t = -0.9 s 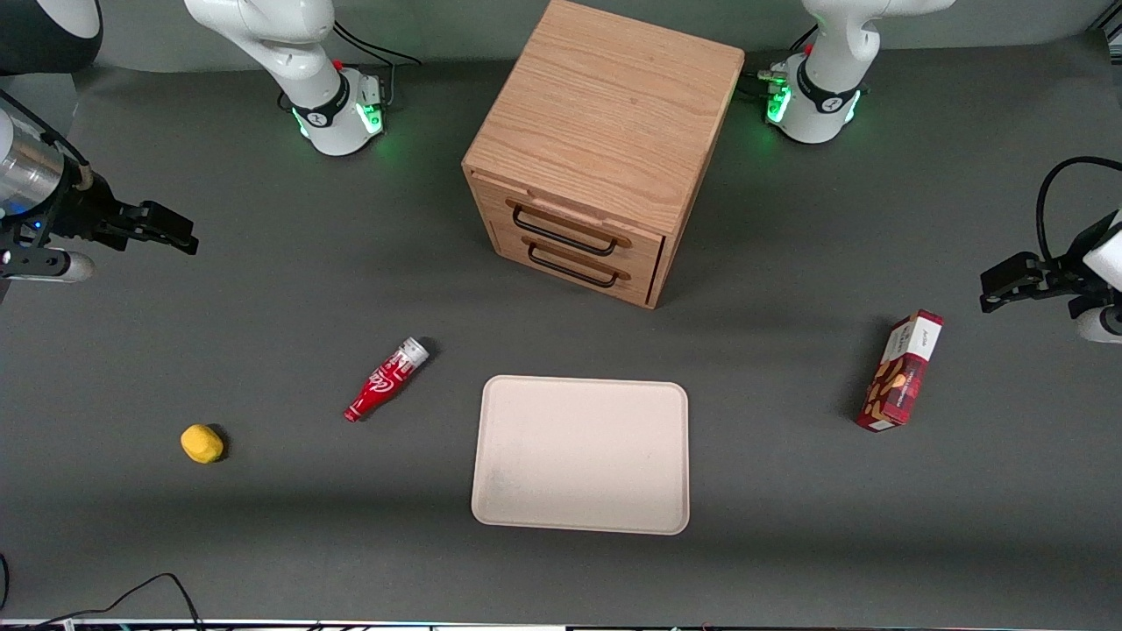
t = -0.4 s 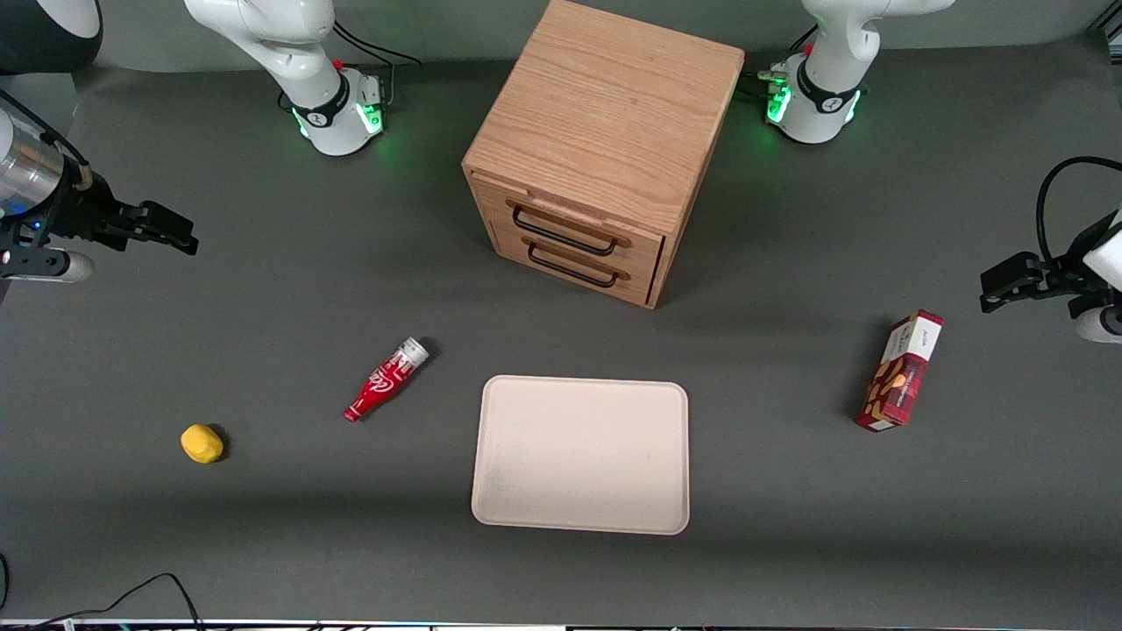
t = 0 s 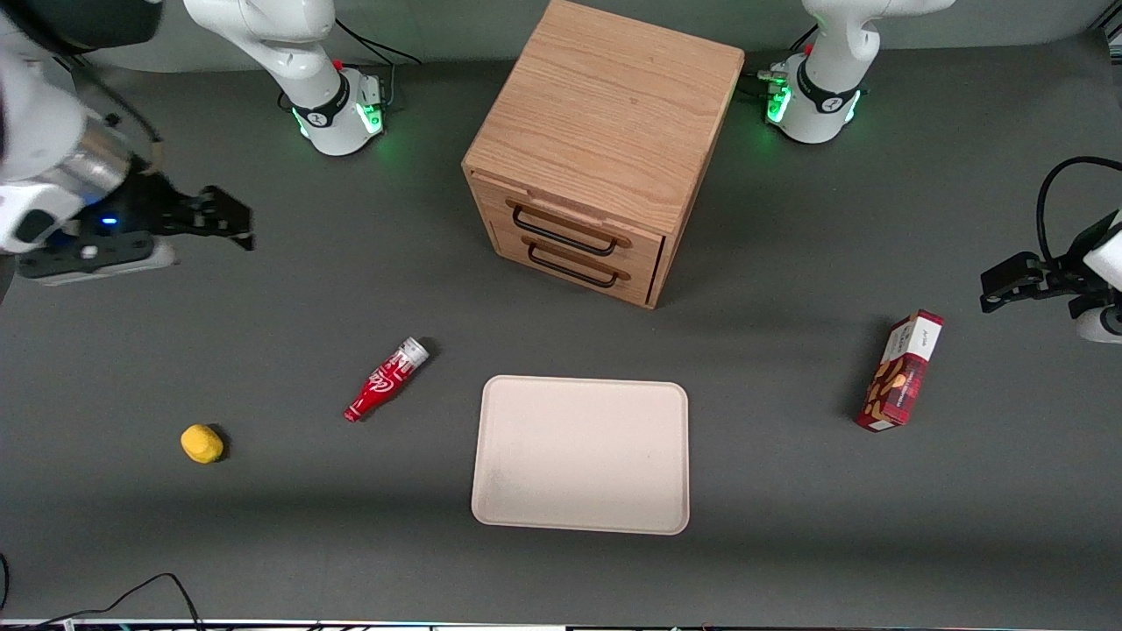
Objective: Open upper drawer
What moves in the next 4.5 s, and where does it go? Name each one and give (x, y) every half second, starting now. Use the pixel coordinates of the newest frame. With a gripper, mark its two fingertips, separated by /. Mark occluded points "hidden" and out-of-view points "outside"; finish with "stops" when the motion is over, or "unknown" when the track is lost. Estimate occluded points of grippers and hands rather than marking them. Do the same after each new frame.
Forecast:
wooden upper drawer with black handle: (593, 147) (593, 147) (593, 147) (593, 147) (588, 161) (579, 183) (570, 207) (558, 238) (546, 268) (536, 291)
gripper: (183, 258)/(252, 245) (364, 256)/(421, 217) (494, 267)/(532, 217) (529, 276)/(553, 224) (542, 284)/(563, 234) (529, 318)/(550, 268) (510, 356)/(533, 305) (478, 403)/(504, 351) (450, 439)/(480, 386) (455, 441)/(487, 386)

